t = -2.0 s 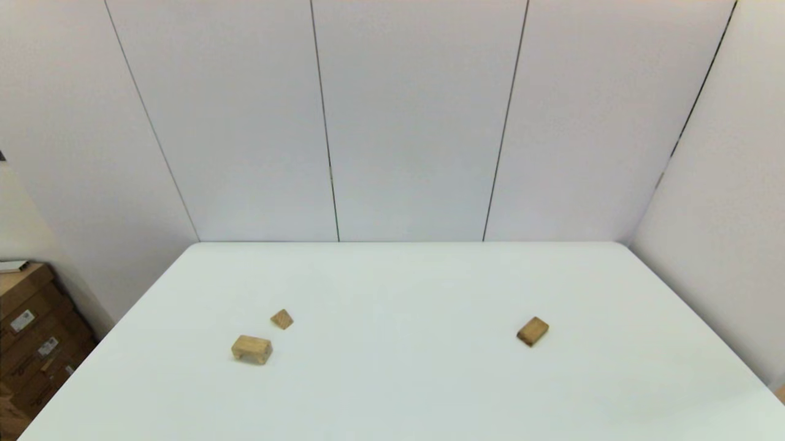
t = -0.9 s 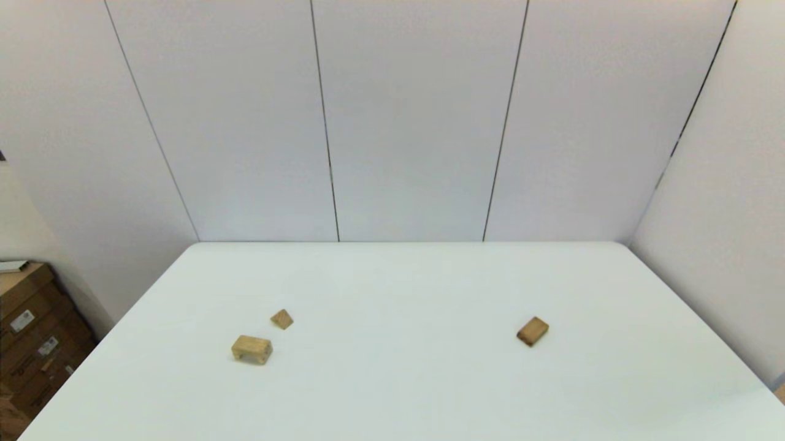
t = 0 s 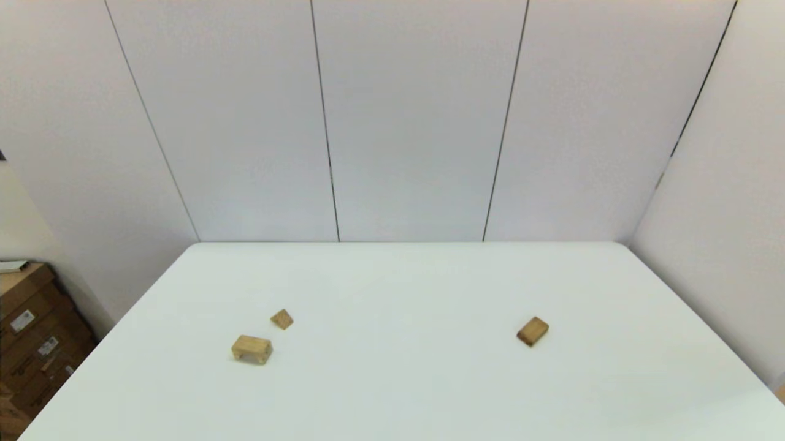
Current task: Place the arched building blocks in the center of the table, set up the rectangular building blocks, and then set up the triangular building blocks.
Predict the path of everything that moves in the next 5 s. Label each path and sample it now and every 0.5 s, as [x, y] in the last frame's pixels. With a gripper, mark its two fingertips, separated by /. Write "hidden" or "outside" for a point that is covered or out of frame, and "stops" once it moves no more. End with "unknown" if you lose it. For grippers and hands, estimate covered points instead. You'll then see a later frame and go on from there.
robot's left gripper: outside [9, 331]/[93, 347] [135, 291]/[198, 299] [173, 321]/[224, 338] [192, 332]/[226, 367] [203, 341]/[204, 397] [235, 336]/[229, 391] [257, 331]/[246, 385] [253, 333]/[229, 387] [256, 332]/[232, 383] [260, 332]/[237, 382]

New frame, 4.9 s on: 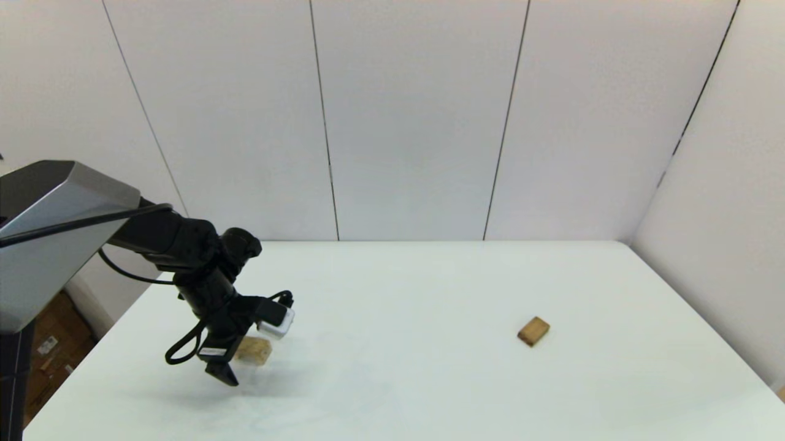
arched wooden block: [251, 349] [251, 349] [249, 352] [246, 348] [275, 349] [325, 356] [368, 364] [387, 375] [397, 371] stops
robot's left gripper: [260, 332]/[236, 382] [261, 335]/[240, 379] [254, 349]/[248, 362] [251, 344]/[246, 356] [275, 343]/[270, 357] [329, 351]/[328, 366] [367, 357]/[368, 372] [388, 365]/[389, 380] [404, 355]/[404, 370] stops

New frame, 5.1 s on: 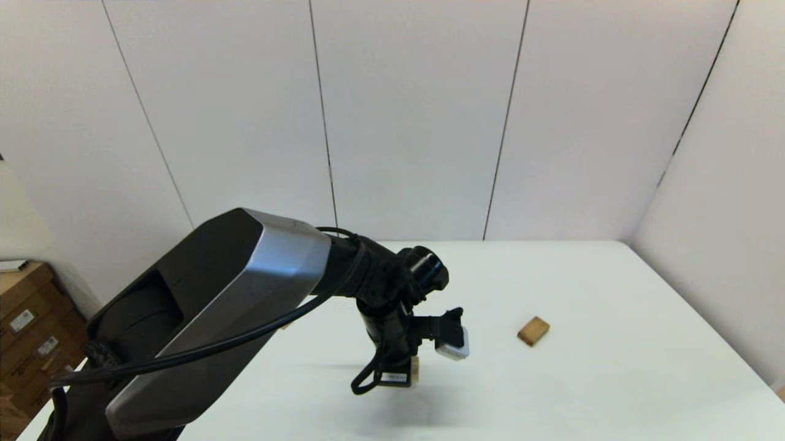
robot's left gripper: [401, 361]/[401, 375] [401, 359]/[401, 373] [402, 358]/[402, 372] [403, 358]/[402, 372] [402, 358]/[402, 372] [403, 346]/[402, 385] [398, 332]/[398, 380] [390, 328]/[390, 380] stops

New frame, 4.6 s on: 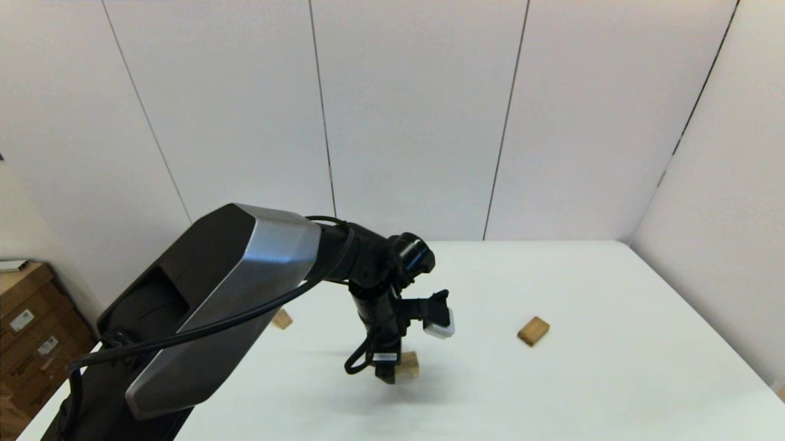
robot's left gripper: [391, 325]/[389, 379] [393, 323]/[389, 377] [394, 323]/[389, 376] [394, 318]/[389, 373] [370, 274]/[372, 336] [209, 190]/[239, 265] outside outside outside outside outside

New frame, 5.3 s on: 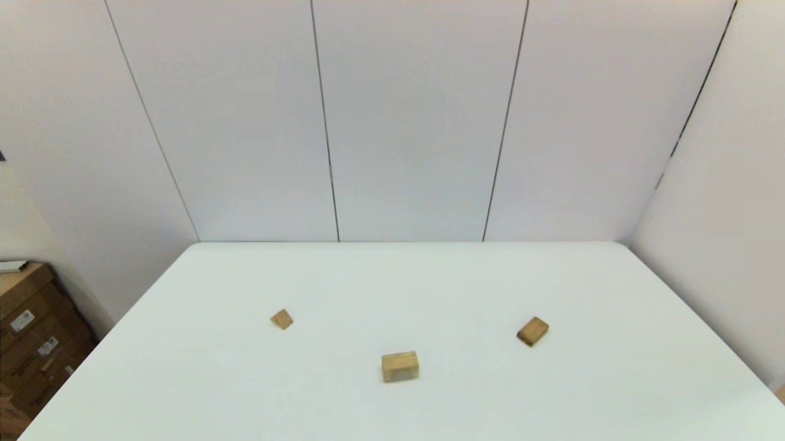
robot's right gripper: outside outside outside outside outside outside [741, 411]/outside [667, 353]/[736, 341] [598, 328]/[655, 313] [562, 319]/[607, 300] [537, 321]/[559, 287]

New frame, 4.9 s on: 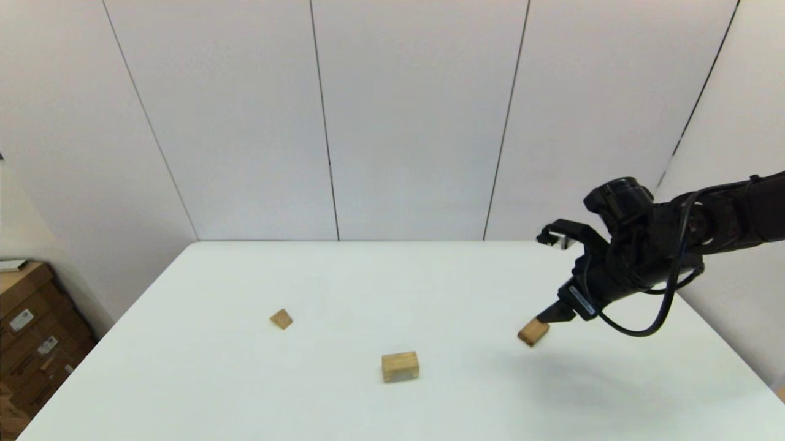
rectangular wooden block: [532, 331] [532, 331] [532, 331] [532, 331] [532, 331] [532, 331] [532, 331] [530, 329] [527, 327] [512, 318] [486, 300]
robot's right gripper: [542, 320]/[572, 291] [532, 331]/[534, 285] [558, 351]/[533, 301] [543, 349]/[517, 303] [539, 349]/[513, 304] [543, 349]/[518, 305] [545, 347]/[521, 304] [540, 337]/[525, 310] [536, 330]/[530, 321] [530, 322]/[525, 312] [497, 308]/[493, 296]

